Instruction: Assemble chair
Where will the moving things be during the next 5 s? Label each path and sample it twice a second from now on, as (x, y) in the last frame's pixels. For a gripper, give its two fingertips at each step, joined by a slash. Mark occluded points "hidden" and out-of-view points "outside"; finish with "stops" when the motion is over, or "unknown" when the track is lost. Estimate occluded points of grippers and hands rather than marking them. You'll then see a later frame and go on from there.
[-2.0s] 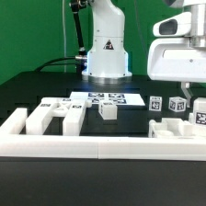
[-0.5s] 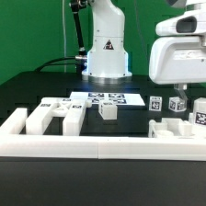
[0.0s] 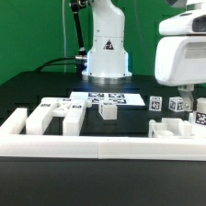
gripper: (194, 109)/outside (197, 109)/outside (199, 108)/outside (196, 107)/outside (195, 106)/outside (196, 106)/outside (190, 105)/outside (192, 106)/outside (194, 109)/outside (196, 110)/outside (199, 109)/outside

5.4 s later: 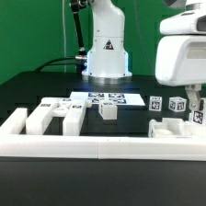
white chair leg: (202, 117) (201, 118) (194, 118) (187, 118) stops
white chair seat: (179, 132) (178, 132) (173, 132) (167, 131) stops
gripper: (199, 108)/outside (195, 109)/outside (185, 108)/(203, 110) (175, 107)/(204, 110) (162, 88)/(200, 90) (161, 87)/(199, 89) (138, 81)/(171, 80) (121, 84)/(153, 83) (109, 91)/(140, 90) (103, 95)/(134, 94) (104, 96)/(134, 93)

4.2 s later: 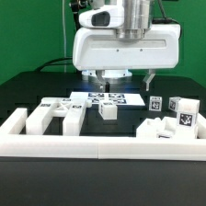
white chair leg: (108, 110) (108, 110) (108, 110) (108, 110) (108, 110) (108, 110) (108, 110) (108, 110) (108, 108) (111, 98) (113, 90)
gripper: (108, 92)/(139, 90) (103, 95)/(133, 93) (99, 98)/(129, 97) (97, 99)/(126, 99) (95, 101)/(123, 99) (96, 106)/(124, 104) (93, 112)/(122, 111) (99, 113)/(117, 112) (102, 112)/(114, 112) (105, 95)/(119, 95) (106, 94)/(119, 94)

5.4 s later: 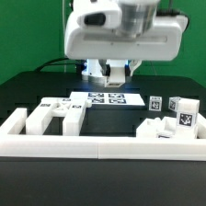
white chair leg: (115, 76) (116, 82) (125, 79) (143, 81) (146, 85) (147, 90) (149, 94) (152, 97) (154, 101) (153, 108) (153, 112)
gripper: (110, 72)/(125, 72) (110, 72)/(125, 73) (116, 65)/(133, 66) (133, 64)/(149, 65) (137, 66)/(153, 67) (143, 75)/(159, 76) (144, 75)/(160, 76) (147, 76)/(163, 78) (147, 84)/(163, 85) (148, 88)/(163, 89) (148, 93)/(164, 94)

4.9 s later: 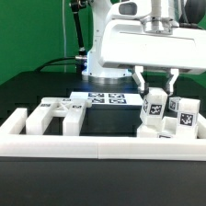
white chair leg: (188, 118) (189, 118) (191, 118) (191, 118) (191, 118) (191, 118) (191, 118) (191, 118) (191, 118) (191, 118) (195, 119)
white chair leg: (153, 111) (154, 113) (151, 115) (151, 115) (151, 115) (151, 115) (151, 115) (151, 115) (151, 115) (150, 115) (155, 116)
white chair seat: (167, 131) (168, 132) (168, 132) (168, 132) (168, 132) (168, 132) (168, 132) (168, 132) (168, 132) (169, 132) (172, 132)
gripper: (147, 93)/(163, 94) (148, 94)/(164, 95) (140, 95)/(170, 98) (128, 84)/(163, 89) (126, 84)/(162, 87) (140, 84)/(176, 82) (133, 94)/(169, 92) (131, 99)/(167, 97) (141, 100)/(157, 99) (141, 99)/(158, 99) (148, 100)/(164, 102)

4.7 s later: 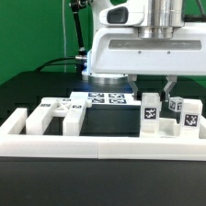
white chair leg: (191, 118) (197, 119) (202, 119) (203, 119) stops
white chair leg: (150, 116) (157, 116) (165, 117) (166, 117) stops
white chair seat: (169, 132) (173, 132) (178, 133) stops
gripper: (142, 100)/(159, 100) (150, 100)/(166, 103) (157, 101)/(169, 104) (155, 100)/(176, 106) (153, 99)/(189, 103) (148, 101)/(187, 102) (147, 103)/(185, 101) (151, 104)/(182, 102) (158, 104)/(175, 103) (157, 104)/(174, 105) (159, 104)/(171, 107)

